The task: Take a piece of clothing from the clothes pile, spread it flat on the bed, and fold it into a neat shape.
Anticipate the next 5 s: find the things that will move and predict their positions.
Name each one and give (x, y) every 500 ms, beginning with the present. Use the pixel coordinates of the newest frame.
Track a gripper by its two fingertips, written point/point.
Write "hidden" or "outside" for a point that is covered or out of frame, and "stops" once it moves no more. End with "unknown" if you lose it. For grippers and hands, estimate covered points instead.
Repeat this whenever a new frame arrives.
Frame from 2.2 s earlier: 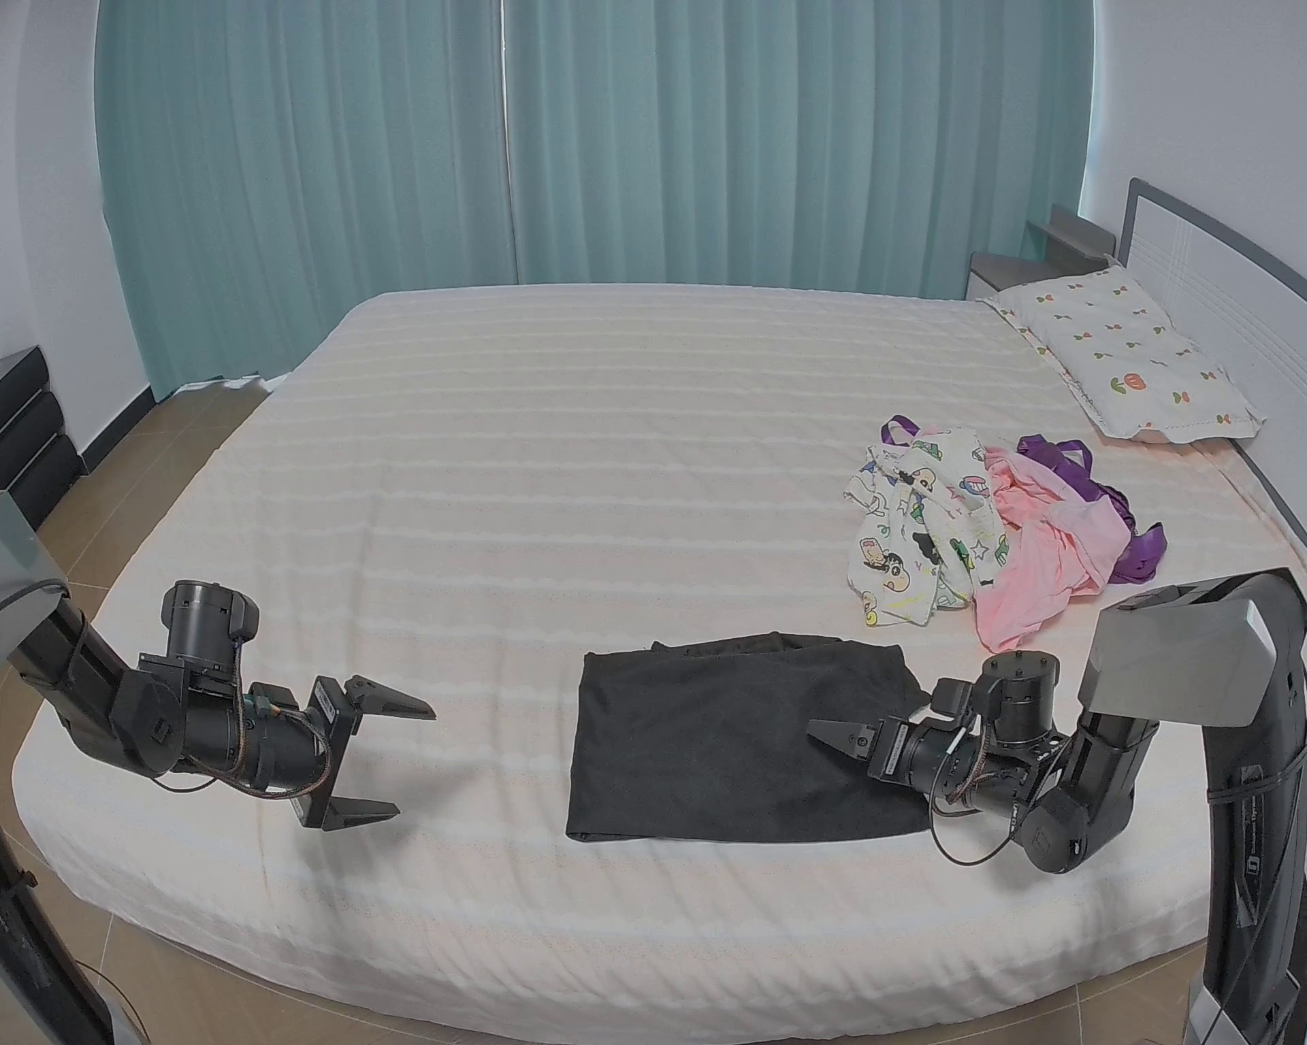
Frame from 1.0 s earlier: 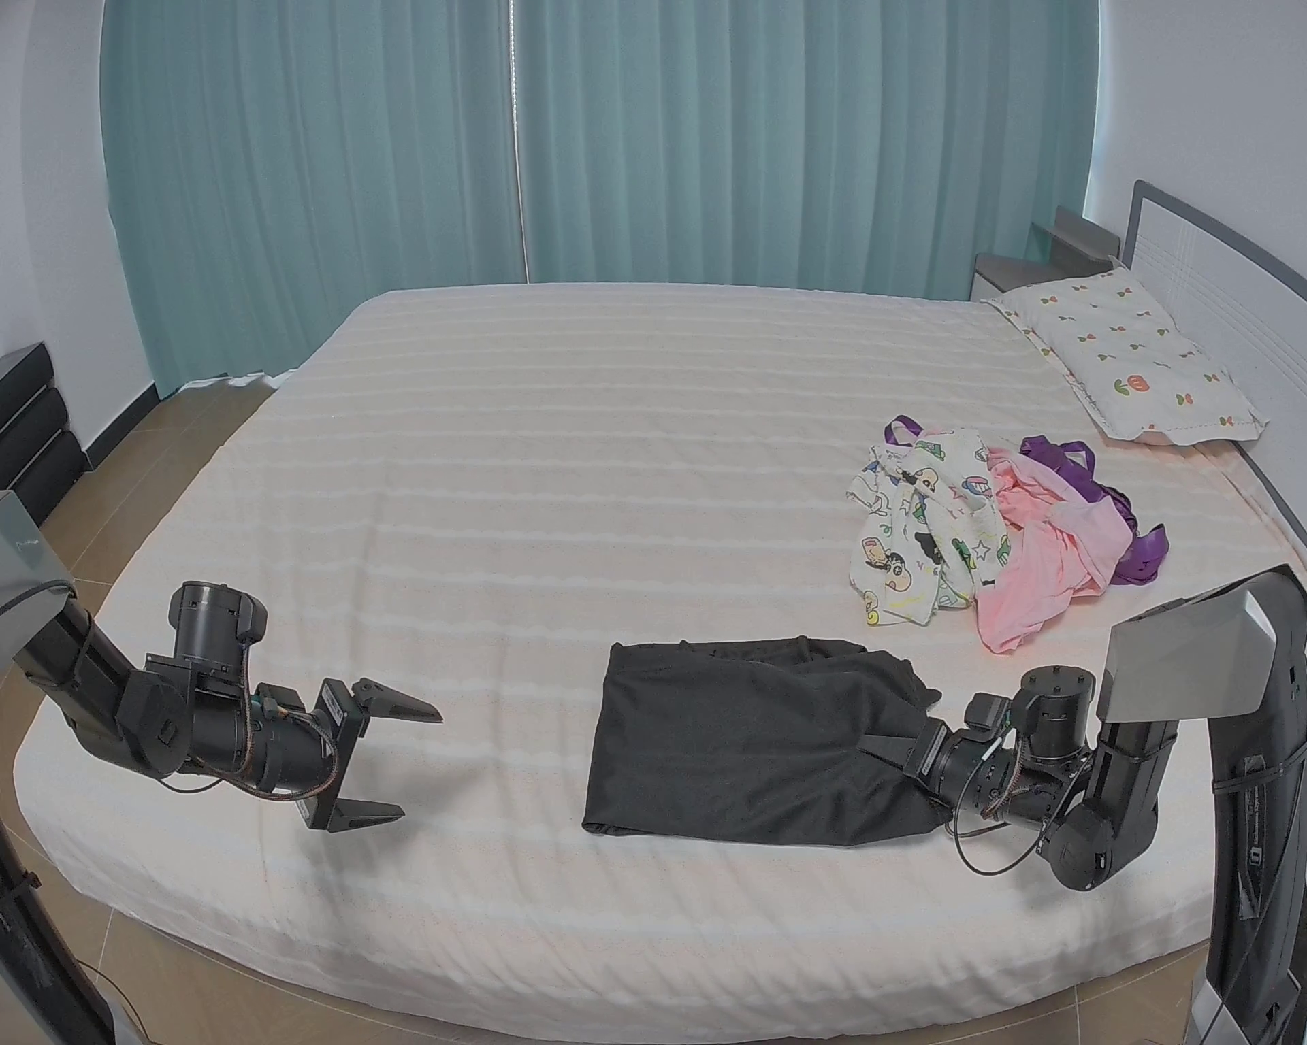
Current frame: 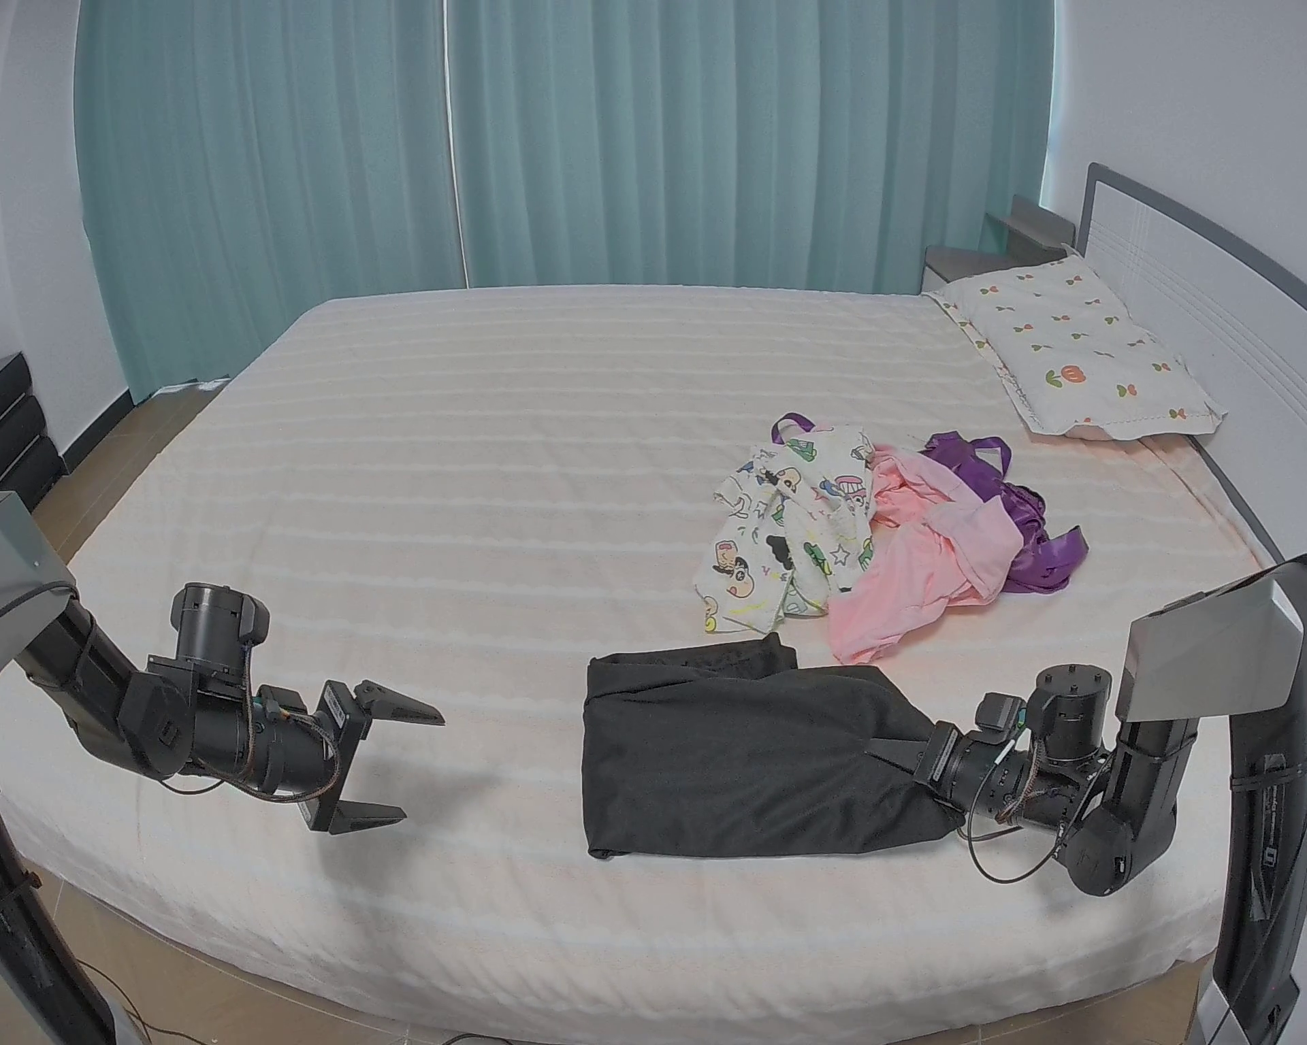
black folded garment: (756, 755) (743, 767) (739, 776) (714, 786) (689, 796) stops
robot's right gripper: (873, 740)/(878, 743) (864, 755)/(869, 759) (863, 760)/(869, 763) (837, 765)/(885, 784) (856, 724)/(901, 756) (820, 710)/(857, 760) (826, 723)/(831, 732) (835, 727)/(836, 730) (798, 732)/(832, 776) (817, 736)/(819, 741) (837, 731)/(839, 736)

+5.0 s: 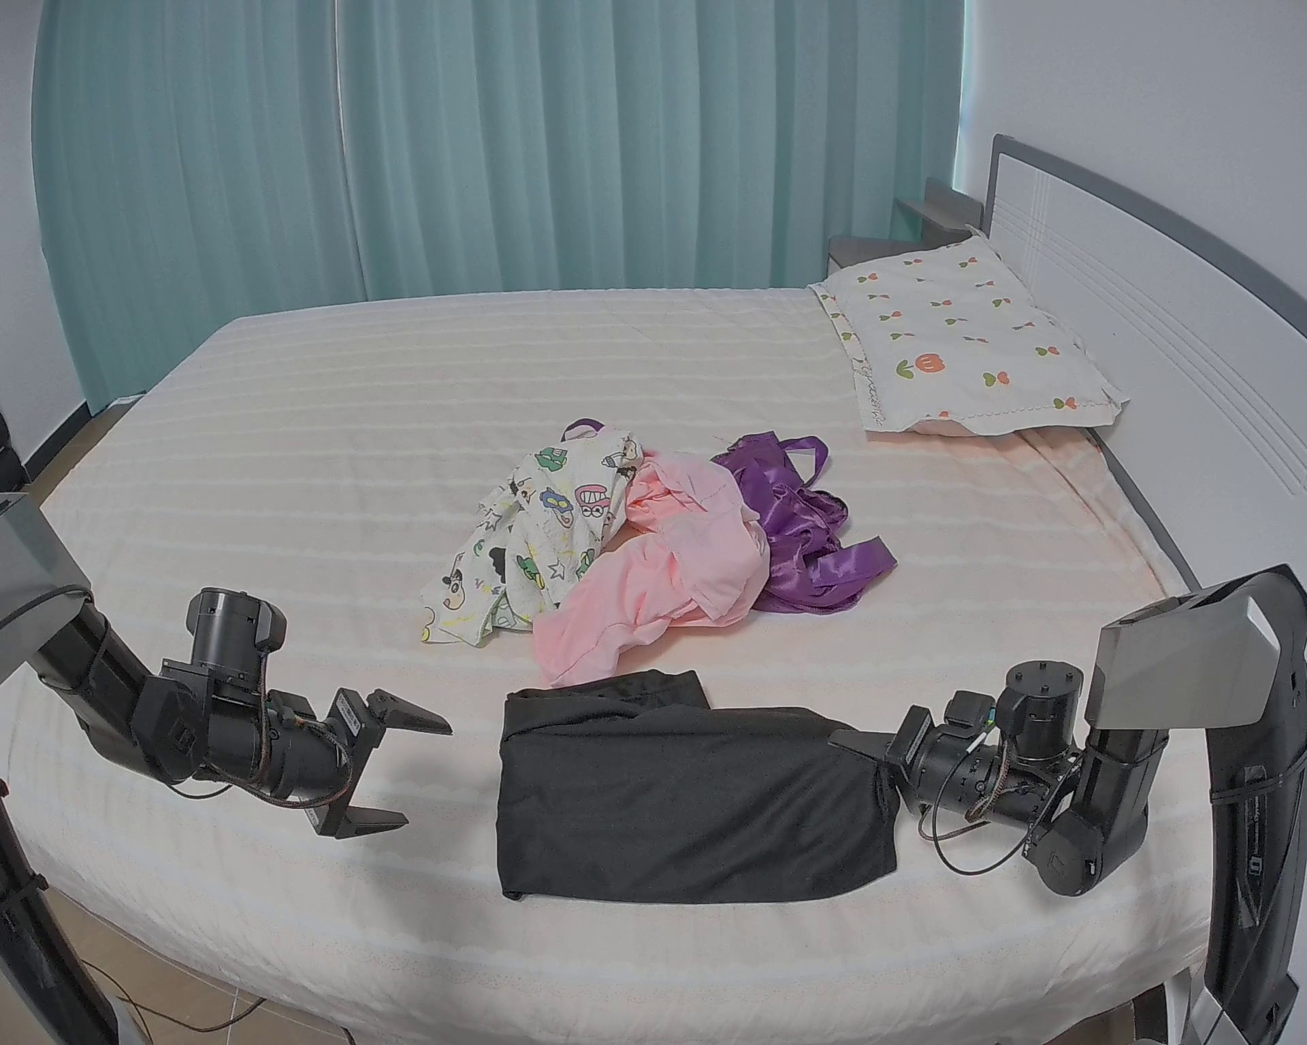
black folded garment: (688, 794) (688, 794) (689, 793) (690, 791) (690, 790) (690, 790) (690, 782) (688, 747) stops
robot's right gripper: (837, 731)/(839, 736) (846, 687)/(875, 741) (786, 683)/(822, 733) (797, 709)/(799, 712) (809, 693)/(812, 696) (800, 675)/(829, 714) (843, 744)/(891, 768) (842, 796)/(891, 804) (866, 802)/(875, 803) (888, 801)/(890, 801) (897, 822)/(900, 822)

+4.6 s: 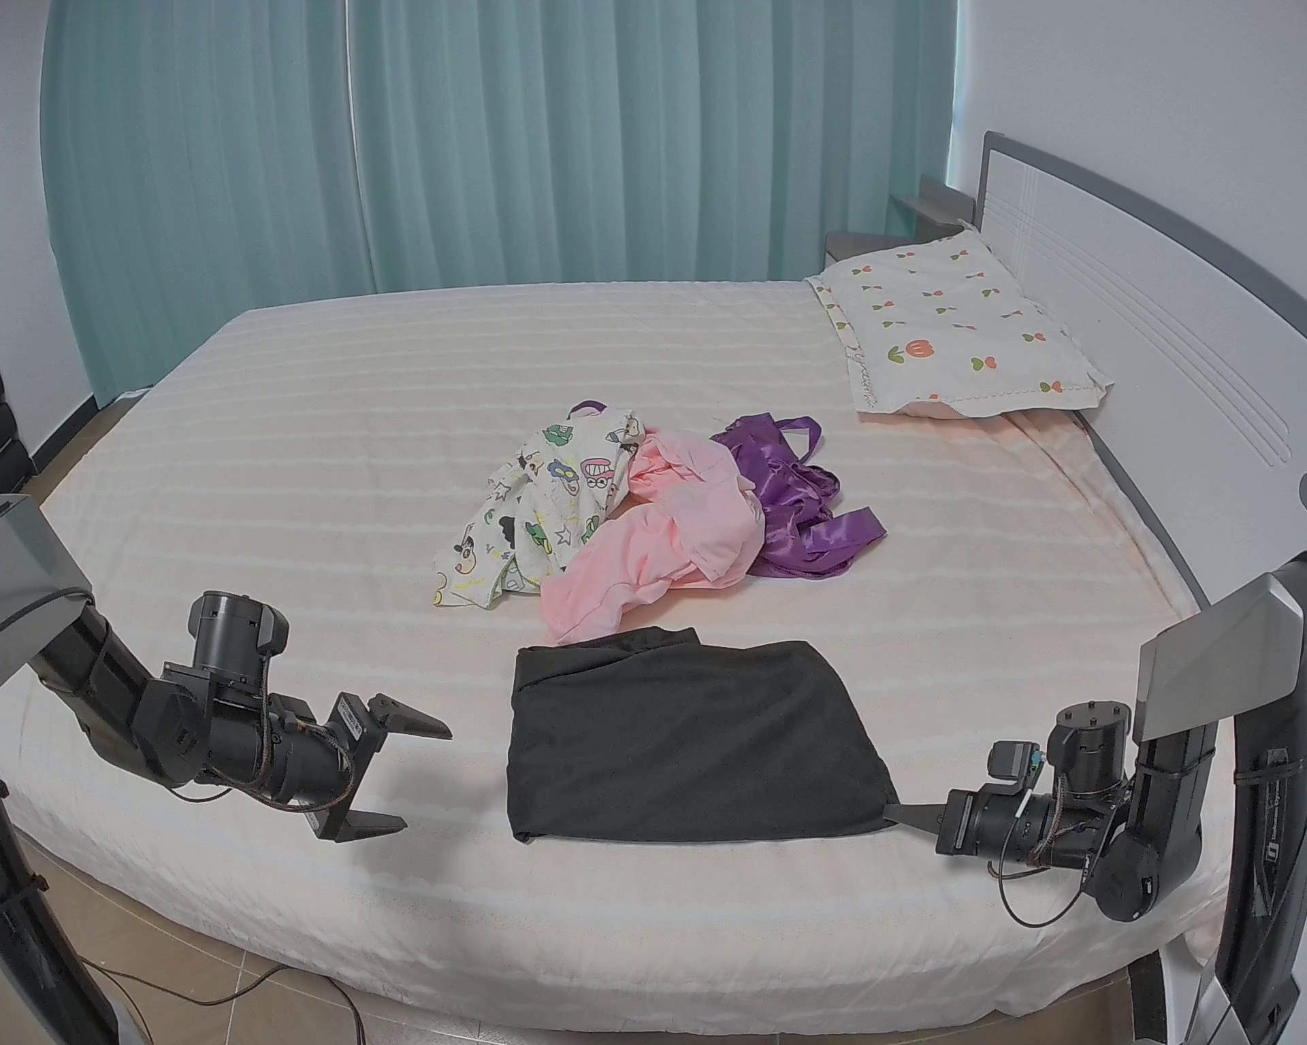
robot's left gripper: (406, 821)/(450, 734) (406, 821)/(450, 734) (406, 821)/(450, 734) (383, 780)/(421, 685) (256, 707)/(285, 618) (136, 759)/(154, 717) (51, 852)/(132, 887) (50, 856)/(141, 908) (25, 854)/(109, 883) (32, 857)/(114, 886) (58, 869)/(152, 918)
robot's right gripper: (890, 806)/(892, 806) (896, 824)/(901, 824) (879, 805)/(932, 803) (923, 724)/(975, 727) (1044, 685)/(1090, 683) (1164, 800)/(1200, 778) (1203, 899)/(1270, 840) (1236, 873)/(1305, 830) (1225, 885)/(1297, 831) (1246, 862)/outside (1249, 858)/outside

